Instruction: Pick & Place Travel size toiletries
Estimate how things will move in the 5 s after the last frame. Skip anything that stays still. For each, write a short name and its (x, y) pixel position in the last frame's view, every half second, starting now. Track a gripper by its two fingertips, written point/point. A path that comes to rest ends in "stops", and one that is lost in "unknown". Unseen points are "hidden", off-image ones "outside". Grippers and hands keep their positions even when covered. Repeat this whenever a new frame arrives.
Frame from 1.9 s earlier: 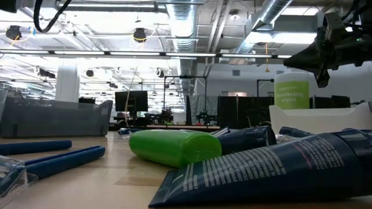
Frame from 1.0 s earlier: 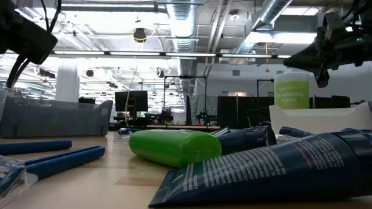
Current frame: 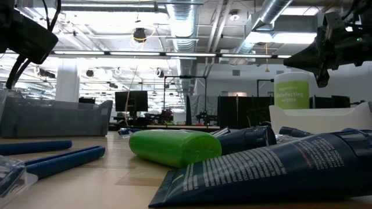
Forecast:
green bottle: (174, 147) (174, 147) (174, 147) (174, 147) (174, 147) (174, 147) (174, 147) (176, 147) (179, 147) (182, 147) (185, 147)
robot's left gripper: outside outside outside outside outside (185, 48)/(167, 14) (178, 109)/(145, 90) (166, 141)/(129, 137) (166, 140)/(135, 137) (162, 139)/(139, 136) (159, 137)/(141, 136)
robot's right gripper: (283, 62)/(283, 62) (283, 62)/(283, 63) (283, 63)/(283, 63) (283, 63)/(283, 63) (283, 63)/(283, 63) (285, 71)/(285, 71) stops

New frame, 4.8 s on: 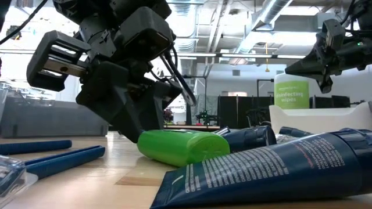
green bottle: (183, 147) (188, 146) (212, 145) (212, 146) (212, 146) (212, 146) (212, 146) (215, 146) (217, 146) (221, 111) hidden
robot's left gripper: (159, 137)/(140, 136) (153, 136)/(142, 136) (152, 138)/(144, 137) (171, 91)/(156, 76) (181, 71)/(174, 53) (175, 54)/(172, 33) (191, 90)/(192, 74) (176, 139)/(176, 135) (175, 149)/(175, 148) (176, 146)/(177, 144) (118, 34)/(114, 21)
robot's right gripper: (285, 71)/(285, 71) (285, 71)/(285, 71) (285, 71)/(285, 71) (285, 71)/(285, 71) (285, 75)/(285, 75) (286, 76)/(286, 76) (287, 79)/(287, 79) stops

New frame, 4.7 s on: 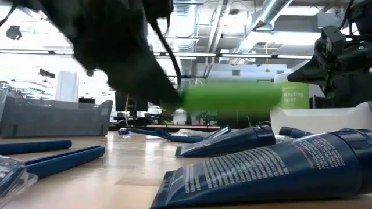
robot's left gripper: (176, 102)/(176, 95) (58, 15)/(52, 1) outside outside outside (3, 33)/outside outside outside outside outside (46, 2)/(46, 2)
robot's right gripper: (287, 79)/(287, 79) (287, 79)/(287, 79) (287, 79)/(287, 79) (287, 79)/(287, 79) (287, 79)/(287, 79) (288, 51)/(287, 57) (268, 33)/(270, 41) (255, 80)/(258, 85) (257, 114)/(265, 119) (269, 126)/(279, 127) (279, 127)/(287, 128)

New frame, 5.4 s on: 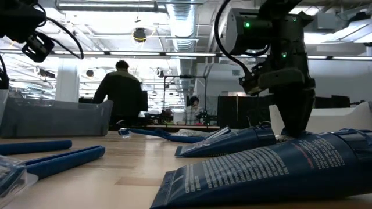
dark blue tube: (303, 136) (305, 134) (288, 94) (298, 90) (280, 134) (280, 134) (281, 134) (282, 135) (289, 128) (324, 63) hidden
robot's left gripper: (46, 17)/(46, 17) (49, 22)/(49, 22) (56, 27)/(56, 27) (58, 28)/(58, 28) (59, 27)/(58, 27) (58, 26)/(58, 26) (58, 25)/(58, 25) (58, 24)/(58, 24) (59, 23)/(58, 23) (59, 22)/(59, 21) (59, 20)/(59, 20)
robot's right gripper: (289, 140)/(296, 139) (292, 140)/(296, 140) (265, 85)/(269, 88) (291, 75)/(295, 75) (313, 70)/(314, 71) (272, 109)/(284, 108) (267, 136)/(278, 132) (268, 144)/(274, 141) (267, 132)/(272, 132) (289, 67)/(296, 72) (368, 77)/outside

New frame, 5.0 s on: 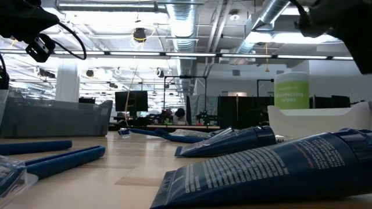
robot's right gripper: (368, 77)/outside outside outside outside (290, 40)/(305, 61) (303, 89)/(313, 107) (295, 91)/(306, 108) (276, 94)/(291, 109) (258, 92)/(276, 108) (254, 89)/(273, 109) (269, 110)/(284, 126)

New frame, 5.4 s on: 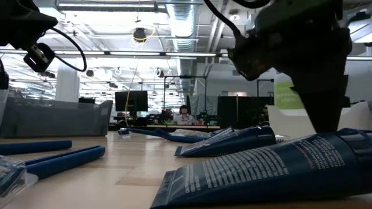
dark blue tube: hidden hidden hidden hidden hidden (353, 116) (347, 84) (358, 62) hidden hidden hidden
robot's right gripper: (323, 134)/(331, 140) outside outside/(369, 167) outside/(371, 170) outside (368, 145)/(368, 146) (335, 87)/(335, 88) (363, 64)/(364, 64) outside outside outside

